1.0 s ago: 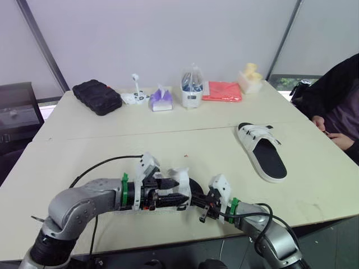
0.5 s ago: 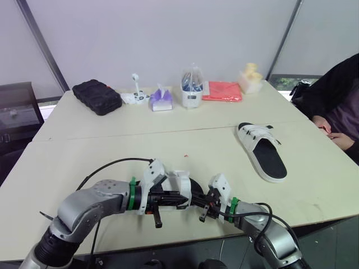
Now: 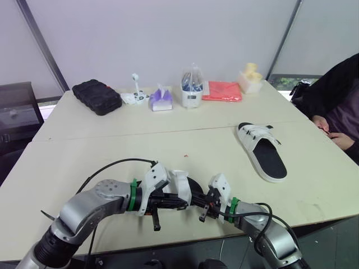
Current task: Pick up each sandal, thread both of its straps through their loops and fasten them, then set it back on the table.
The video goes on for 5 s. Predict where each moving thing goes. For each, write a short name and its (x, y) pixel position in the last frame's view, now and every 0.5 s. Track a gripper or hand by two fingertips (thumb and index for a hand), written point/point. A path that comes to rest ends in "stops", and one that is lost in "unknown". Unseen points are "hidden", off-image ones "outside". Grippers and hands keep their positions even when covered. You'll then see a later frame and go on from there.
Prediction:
white sandal with black insole: (158, 192) (158, 192) (158, 192) (162, 185) (166, 180) (166, 179) (165, 179) (164, 179) (162, 179) (159, 179) (158, 179)
left gripper: (188, 203)/(186, 200) (188, 212)/(186, 202) (188, 221)/(186, 204) (190, 216)/(186, 201) (187, 202)/(184, 195) (180, 207)/(179, 205) (174, 226)/(173, 223) (184, 192)/(182, 190) (190, 167)/(186, 163) (185, 154)/(176, 141) (186, 164)/(180, 152)
right gripper: (182, 194)/(182, 198) (182, 193)/(182, 197) (182, 193)/(182, 196) (182, 191)/(182, 195) (182, 190)/(182, 194) (182, 191)/(182, 195) (181, 191)/(181, 195) (180, 190)/(180, 194) (178, 190)/(178, 194) (176, 188)/(176, 192) (176, 188)/(176, 192)
hand on the left: (328, 130)/(325, 132) (325, 128)/(323, 130) (323, 126)/(321, 127) (333, 132)/(333, 136) (341, 138)/(344, 144) (342, 138)/(343, 143) (345, 138)/(344, 142) (343, 137)/(339, 140) (334, 135)/(335, 140) stops
hand on the right: (328, 134)/(330, 138) (329, 134)/(327, 134) (330, 134)/(323, 130) (337, 137)/(335, 139) (343, 140)/(344, 146) (338, 138)/(342, 144) (337, 139)/(342, 145) (338, 141)/(341, 146) (334, 139)/(338, 145) (329, 137)/(335, 143) (329, 137)/(336, 143)

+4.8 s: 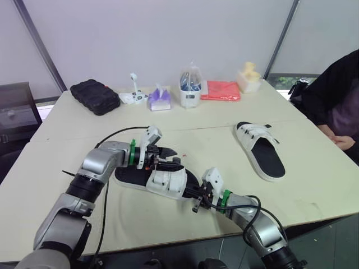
white sandal with black insole: (158, 179) (158, 179) (158, 179) (159, 179) (159, 179) (159, 179) (163, 178) (163, 178) (163, 178) (163, 178) (171, 141)
left gripper: (185, 167)/(178, 154) (187, 159)/(183, 151) (190, 150)/(188, 148) (185, 152)/(184, 150) (182, 144)/(176, 139) (178, 134)/(168, 125) (156, 112)/(136, 108) (140, 165)/(135, 161) (162, 173)/(156, 168) (183, 181)/(177, 175) (191, 139)/(184, 136)
right gripper: (176, 188)/(176, 192) (176, 188)/(176, 192) (176, 188)/(176, 192) (177, 187)/(177, 191) (182, 186)/(182, 189) (188, 184)/(188, 187) (219, 159)/(219, 160) (232, 152)/(232, 154) (224, 170)/(224, 172) (217, 188)/(217, 190) (214, 192)/(214, 193)
hand on the left: (334, 136)/(334, 141) (334, 135)/(334, 140) (334, 135)/(334, 140) (335, 136)/(336, 141) (336, 137)/(337, 142) (338, 138)/(338, 142) (333, 124)/(328, 129) (334, 113)/(329, 117) (339, 127)/(337, 131) (344, 142)/(346, 146) outside
hand on the right: (329, 137)/(335, 143) (330, 137)/(336, 143) (330, 137)/(337, 143) (332, 138)/(337, 144) (335, 139)/(339, 145) (338, 140)/(340, 145) (339, 142)/(344, 147) (344, 145)/(348, 150) stops

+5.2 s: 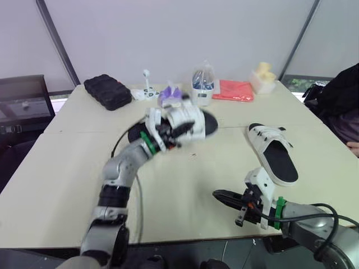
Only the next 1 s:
white sandal with black insole: (174, 126) (157, 130) (155, 139)
left gripper: (195, 122)/(187, 120) (179, 118)/(173, 114) (174, 123)/(167, 120)
right gripper: (213, 193)/(213, 194) (215, 165)/(215, 167) (207, 170)/(207, 172)

